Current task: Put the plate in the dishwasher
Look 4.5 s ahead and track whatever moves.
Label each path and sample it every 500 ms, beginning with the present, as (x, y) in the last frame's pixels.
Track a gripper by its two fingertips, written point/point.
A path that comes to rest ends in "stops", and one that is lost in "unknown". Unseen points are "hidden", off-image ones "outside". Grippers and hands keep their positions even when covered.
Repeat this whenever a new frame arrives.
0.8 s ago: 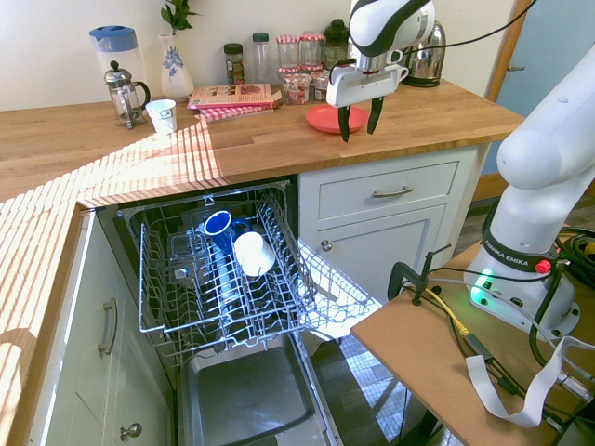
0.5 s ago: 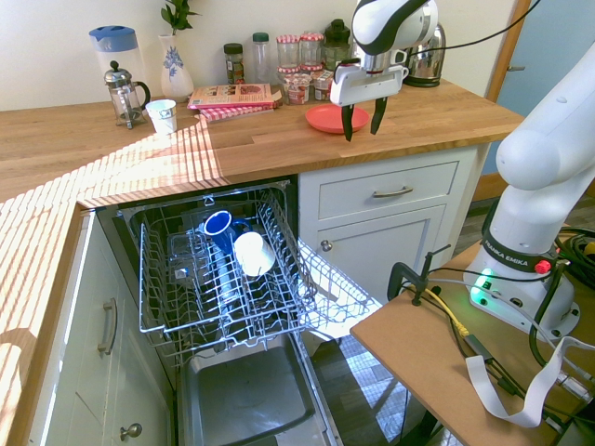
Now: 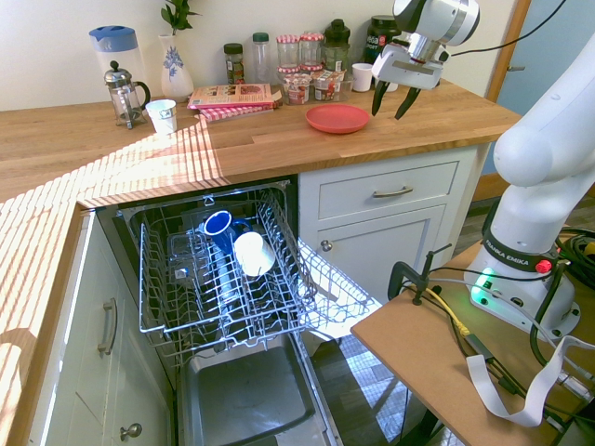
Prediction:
red plate: (337, 118) (337, 118) (336, 118) (331, 119) (328, 119) (296, 96) (254, 138) (212, 234) (199, 272) (210, 282)
gripper: (398, 117)/(375, 114) (377, 111)/(357, 104) (364, 116)/(345, 108) (358, 118)/(347, 113) (355, 119)/(350, 117) (344, 96)/(344, 96) (259, 88)/(259, 88) (222, 210)/(222, 210) (183, 232)/(183, 232) (201, 256)/(201, 258)

